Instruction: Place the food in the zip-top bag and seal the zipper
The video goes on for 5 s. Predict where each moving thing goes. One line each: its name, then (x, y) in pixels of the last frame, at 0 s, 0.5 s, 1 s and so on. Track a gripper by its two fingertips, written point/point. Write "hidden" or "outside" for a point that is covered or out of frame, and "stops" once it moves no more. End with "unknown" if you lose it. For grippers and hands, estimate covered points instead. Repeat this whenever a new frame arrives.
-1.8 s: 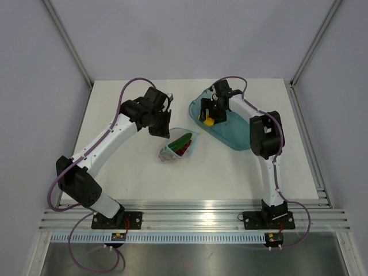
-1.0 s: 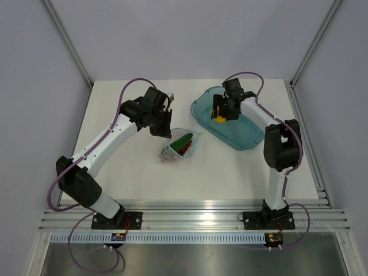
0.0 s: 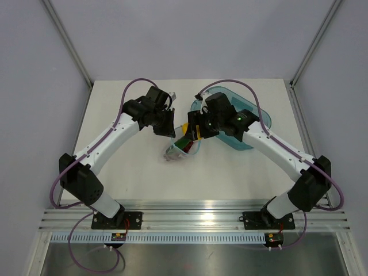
yellow lemon: (191, 131) (189, 140) (188, 143) (191, 148) (190, 147) (189, 147) (189, 145) (188, 146) (193, 148) (194, 151) (198, 154)
clear zip-top bag with blue zipper: (182, 143) (183, 144) (184, 144) (185, 144) (186, 143) (187, 142) (191, 140) (191, 141) (192, 144) (194, 145) (196, 148)
green cucumber: (181, 143) (182, 144) (182, 144) (182, 143) (183, 141) (185, 140) (190, 137) (191, 138) (190, 146) (192, 144) (196, 146)
bunch of purple grapes: (180, 151) (181, 151) (181, 151) (182, 150) (182, 150) (184, 150) (193, 150) (192, 151) (192, 153) (193, 154) (196, 155)
robot's left gripper: (175, 136)/(175, 136) (177, 135)/(177, 135) (179, 136)/(179, 136) (179, 136)/(179, 136) (179, 137)/(179, 137) (178, 139)/(178, 139) (179, 137)/(179, 137) (181, 139)/(181, 139) (193, 144)/(193, 144) (191, 145)/(191, 145) (193, 148)/(193, 148)
robot's right gripper: (186, 137)/(199, 134) (183, 145)/(196, 142) (181, 147)/(196, 144) (185, 142)/(202, 138) (201, 144)/(214, 144) (201, 140)/(201, 140) (199, 139)/(199, 139) (198, 137)/(198, 137) (193, 133)/(193, 133) (199, 136)/(199, 136) (208, 142)/(214, 143)

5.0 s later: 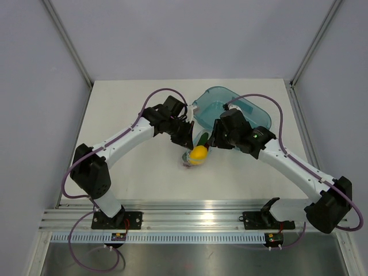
yellow lemon: (198, 155) (198, 155) (202, 155) (208, 154) (205, 154) (199, 155) (196, 154) (195, 154) (194, 153) (191, 149) (195, 149)
clear zip-top bag with blue zipper: (196, 148) (196, 149) (197, 149) (199, 149) (199, 148) (195, 147) (193, 146) (193, 146) (192, 145) (193, 141) (198, 144)
green cucumber: (196, 147) (196, 147) (196, 147) (196, 146) (197, 146) (195, 144) (194, 143) (194, 143) (193, 142) (191, 139) (197, 140)
bunch of purple grapes: (196, 155) (196, 155) (196, 154) (197, 154) (196, 153) (194, 152) (195, 151) (194, 151) (195, 151) (199, 150) (206, 150)
robot's left gripper: (193, 148)/(193, 148) (192, 147)/(192, 147) (191, 146)/(191, 146) (191, 145)/(191, 145) (191, 146)/(191, 146) (186, 140)/(186, 140) (180, 138)/(180, 138) (180, 138)/(180, 138) (179, 138)/(179, 138) (169, 126)/(181, 133) (186, 129)/(194, 138)
robot's right gripper: (209, 142)/(216, 143) (192, 147)/(198, 146) (195, 154)/(199, 153) (201, 151)/(205, 150) (221, 127)/(233, 128) (220, 140)/(232, 135) (216, 142)/(225, 134) (210, 146)/(218, 138) (204, 142)/(206, 140) (207, 138)/(207, 138) (209, 137)/(209, 137)

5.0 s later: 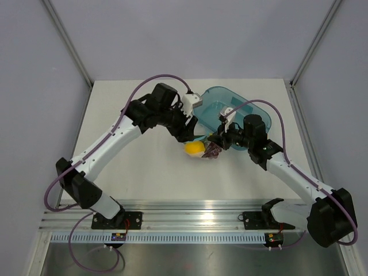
yellow lemon: (195, 149) (195, 151) (195, 152) (193, 153) (193, 153) (192, 154) stops
clear zip-top bag with blue zipper: (198, 144) (197, 145) (197, 146) (193, 147) stops
green cucumber: (197, 140) (197, 141) (196, 144) (194, 144) (194, 144) (193, 145) stops
bunch of purple grapes: (206, 150) (208, 151) (203, 153) (197, 155) (196, 155) (196, 155) (196, 155) (196, 156) stops
robot's left gripper: (186, 129)/(194, 138) (193, 137)/(199, 144) (199, 149)/(199, 149) (200, 149)/(200, 149) (200, 149)/(200, 149) (199, 151)/(199, 151) (199, 151)/(199, 151) (185, 133)/(194, 144) (199, 131)/(203, 141) (206, 134)/(207, 141) (208, 139)/(208, 145)
robot's right gripper: (209, 137)/(209, 137) (209, 138)/(209, 138) (210, 144)/(217, 136) (213, 147)/(222, 138) (208, 147)/(215, 139) (206, 144)/(211, 137) (206, 140)/(206, 140) stops

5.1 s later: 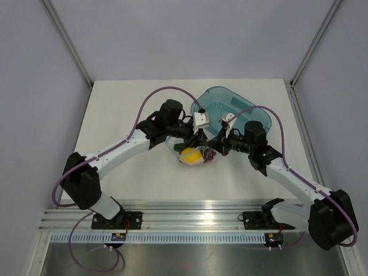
yellow lemon: (191, 156) (192, 156) (193, 156) (197, 156) (200, 155) (200, 153) (201, 150) (197, 147) (187, 144) (173, 147) (162, 148)
clear zip-top bag with blue zipper: (191, 150) (192, 150) (192, 150) (194, 150) (197, 151) (200, 152) (202, 150) (198, 147) (187, 143) (174, 144) (163, 145)
green cucumber: (191, 147) (192, 147) (193, 147) (194, 148) (196, 149) (199, 149) (200, 147) (196, 145) (186, 140) (174, 139) (164, 137)
bunch of purple grapes: (199, 155) (200, 155) (201, 155) (203, 154) (204, 155) (204, 157) (204, 155) (201, 153) (191, 148) (177, 140) (166, 133)
robot's left gripper: (208, 140)/(208, 144) (209, 142)/(209, 143) (210, 142)/(210, 143) (208, 143)/(208, 143) (199, 148)/(199, 149) (190, 149)/(190, 149) (180, 148)/(180, 149) (174, 147)/(174, 147) (159, 132)/(160, 132) (136, 117)/(155, 125) (121, 113)/(143, 115)
robot's right gripper: (206, 143)/(206, 143) (206, 144)/(206, 144) (209, 143)/(209, 143) (212, 140)/(212, 140) (216, 139)/(216, 139) (221, 136)/(221, 136) (224, 134)/(224, 134) (223, 135)/(223, 135) (205, 125)/(205, 125) (183, 140)/(192, 131) (207, 118)/(226, 114)

